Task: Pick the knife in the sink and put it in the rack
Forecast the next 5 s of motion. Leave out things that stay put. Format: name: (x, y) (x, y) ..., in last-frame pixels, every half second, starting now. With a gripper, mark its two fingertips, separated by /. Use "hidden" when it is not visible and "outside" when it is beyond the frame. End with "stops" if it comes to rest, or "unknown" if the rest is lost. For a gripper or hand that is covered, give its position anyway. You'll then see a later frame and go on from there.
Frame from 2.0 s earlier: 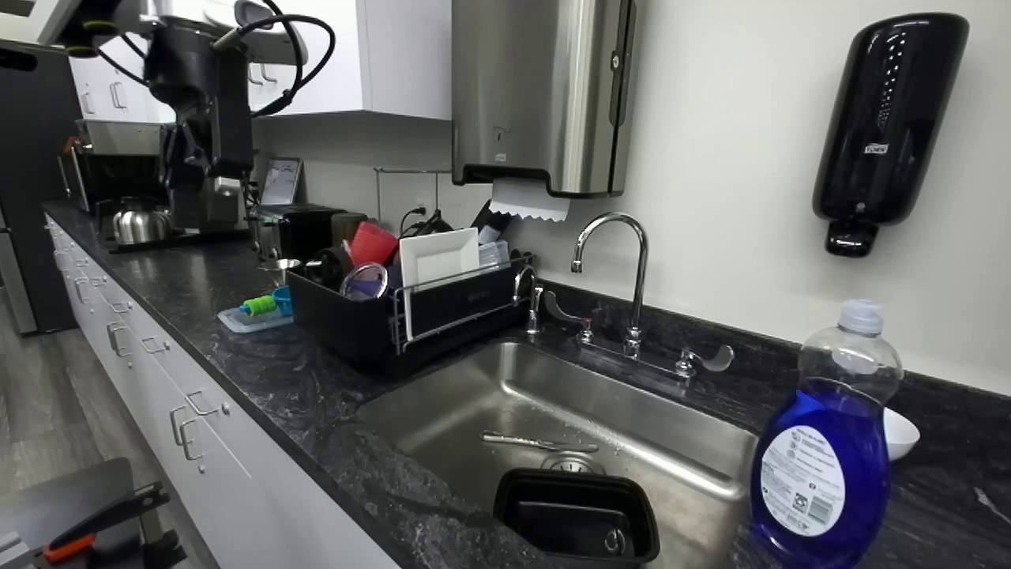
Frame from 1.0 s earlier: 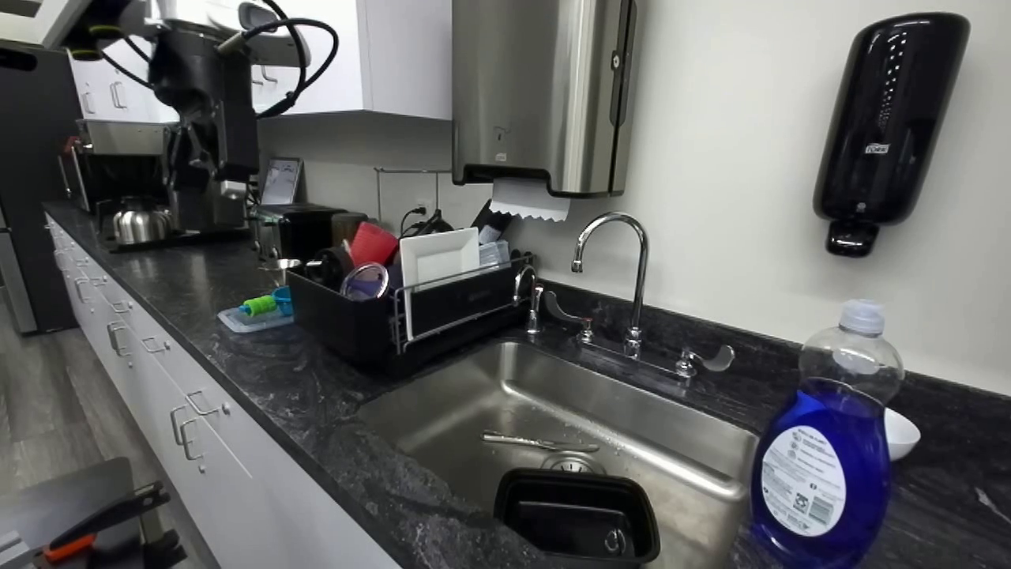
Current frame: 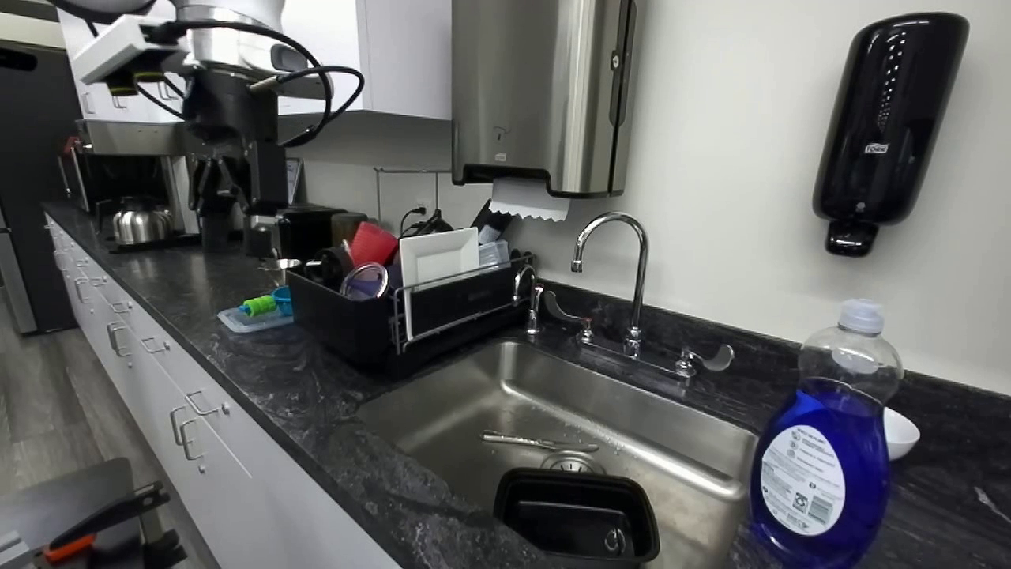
gripper: (264, 255)/(222, 253) (326, 313)/(275, 303) (387, 342)/(323, 332) (438, 351)/(376, 346) (443, 351)/(381, 347) (462, 347)/(401, 344) (480, 358)/(424, 361) (483, 370)/(433, 380) (504, 370)/(461, 387) (513, 370)/(472, 388) (512, 368)/(472, 386)

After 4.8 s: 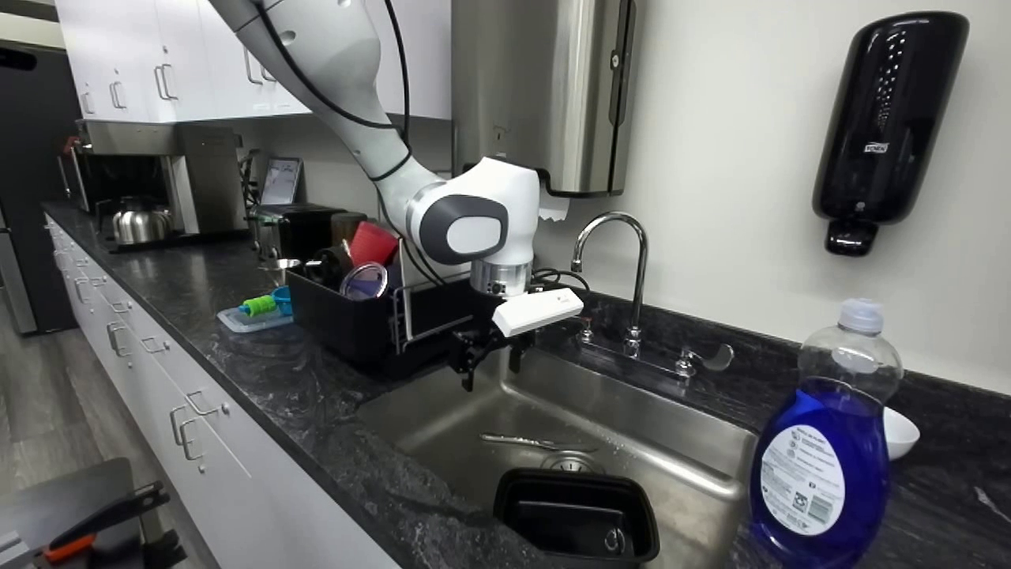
gripper: (513, 370)/(472, 387) (506, 369)/(470, 390) (503, 381)/(473, 407) (499, 388)/(474, 417) (505, 395)/(483, 426) (509, 400)/(490, 432) (506, 413)/(492, 446) (502, 418)/(494, 450) (508, 417)/(503, 448) (513, 422)/(510, 453) (516, 431)/(515, 451)

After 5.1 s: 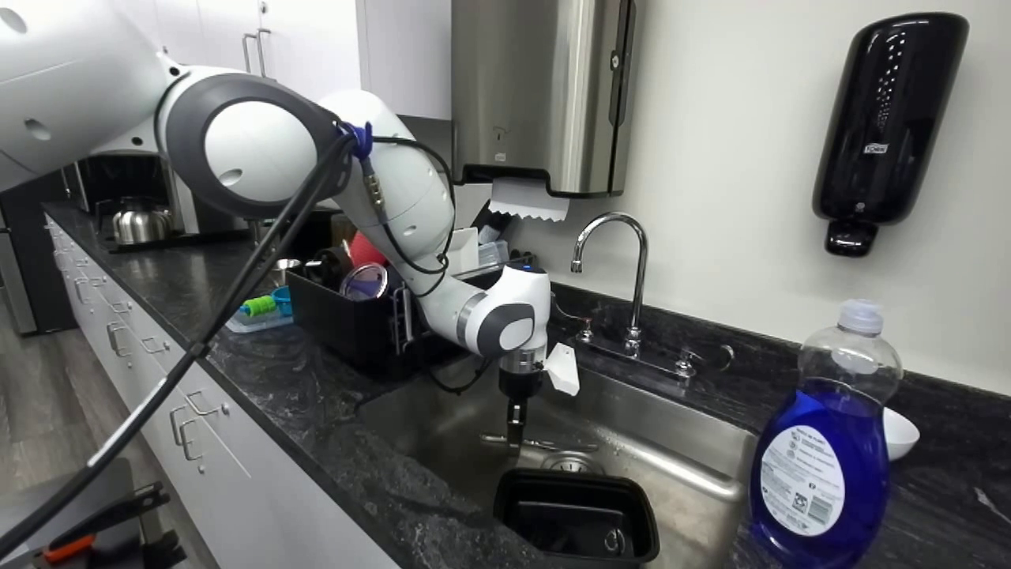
silver table knife: (540, 443) (547, 430) (553, 418) (555, 407) (547, 399) (539, 391) (527, 381) (502, 379) (482, 372) (466, 366) (460, 362)
gripper: (516, 432)/(515, 450) (517, 438)/(517, 442) (527, 425)/(527, 430) (535, 398)/(534, 402) (525, 391)/(522, 394) (520, 374)/(516, 377) (512, 362)/(507, 365) (487, 359)/(482, 362) (464, 351)/(458, 354) (451, 346)/(446, 349) (444, 343)/(438, 346)

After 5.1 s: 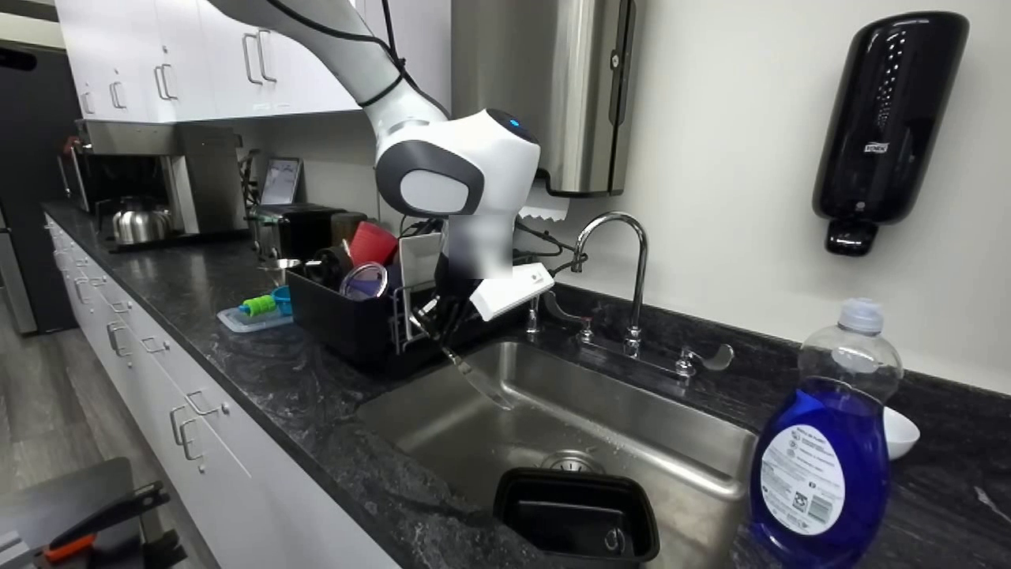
silver table knife: (460, 362) (452, 380) (465, 390) (472, 398) (472, 397) (459, 374) (447, 367) (443, 371) (449, 348) (437, 336) (421, 303)
gripper: (443, 343)/(437, 346) (437, 359)/(431, 362) (450, 372)/(445, 375) (457, 378)/(452, 381) (458, 378)/(453, 382) (448, 350)/(443, 353) (429, 350)/(424, 353) (427, 356)/(422, 359) (436, 332)/(431, 335) (420, 317)/(414, 320) (405, 284)/(399, 288)

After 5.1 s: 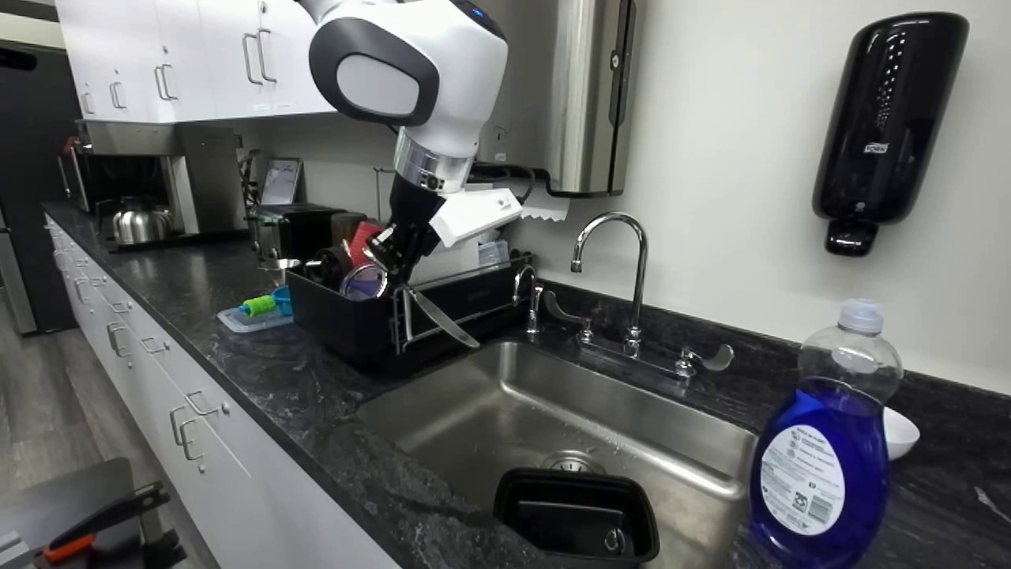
silver table knife: (419, 299) (405, 274) (397, 254) (385, 241) (385, 218) (383, 208) (388, 210) (392, 212) (392, 212) (391, 211) (379, 200)
gripper: (403, 279)/(397, 283) (392, 254)/(385, 257) (382, 234)/(376, 237) (372, 221)/(366, 224) (376, 199)/(369, 200) (375, 183)/(368, 184) (388, 190)/(381, 191) (388, 191)/(381, 192) (388, 191)/(381, 192) (388, 192)/(381, 192) (380, 178)/(372, 178)

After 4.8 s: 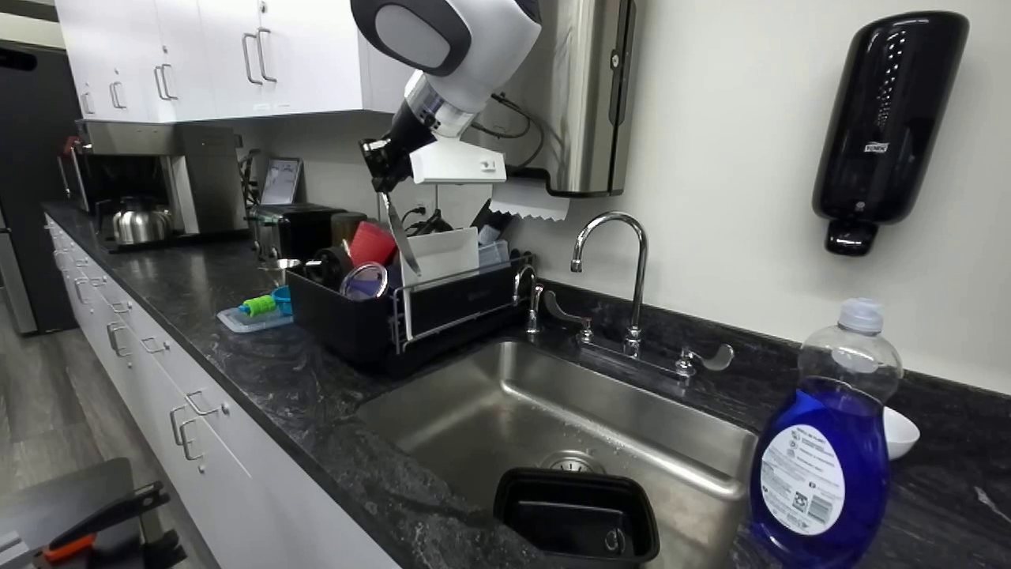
silver table knife: (390, 210) (362, 184) (338, 183) (333, 195) (336, 208) (350, 219) (358, 230) (355, 239) (353, 248) (355, 255) (357, 261)
gripper: (387, 189)/(380, 189) (362, 159)/(354, 159) (335, 158)/(327, 158) (329, 166)/(321, 166) (337, 186)/(329, 186) (359, 197)/(351, 197) (361, 199)/(353, 199) (359, 214)/(351, 213) (360, 224)/(352, 224) (364, 232)/(355, 231) (365, 239)/(357, 238)

